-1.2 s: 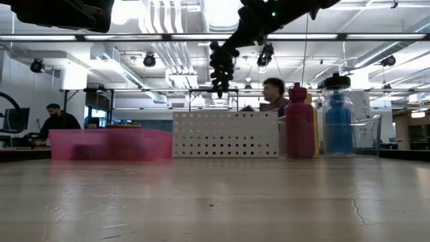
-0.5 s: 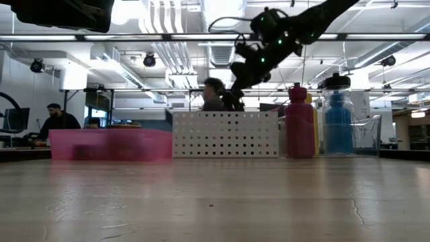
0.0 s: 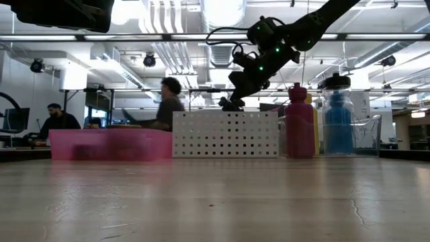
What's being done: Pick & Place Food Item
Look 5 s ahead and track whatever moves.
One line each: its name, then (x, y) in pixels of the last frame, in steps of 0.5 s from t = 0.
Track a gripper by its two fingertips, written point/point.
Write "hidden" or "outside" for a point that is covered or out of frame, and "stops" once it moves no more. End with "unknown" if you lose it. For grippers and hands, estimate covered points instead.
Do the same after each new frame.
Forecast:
dark grape bunch: (232, 122) (236, 133) stops
robot's left gripper: (92, 25)/(90, 25) (92, 25)/(90, 25) (90, 11)/(89, 11) (86, 8)/(85, 8) (76, 13)/(75, 12) (72, 13)/(71, 12) (74, 14)/(73, 13) (74, 13)/(74, 12) (74, 13)/(73, 12) (77, 22)/(76, 21) (83, 48)/(82, 48)
robot's right gripper: (231, 101)/(231, 101) (224, 97)/(229, 96) (220, 67)/(221, 67) (220, 24)/(220, 24) outside outside outside outside outside outside (365, 9)/(365, 10)

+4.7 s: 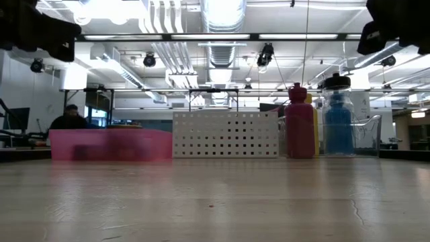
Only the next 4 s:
robot's left gripper: (80, 29)/(79, 29) (83, 48)/(83, 48) (86, 50)/(85, 50) stops
robot's right gripper: (367, 2)/(367, 3) (365, 18)/(364, 18) (364, 27)/(364, 28) stops

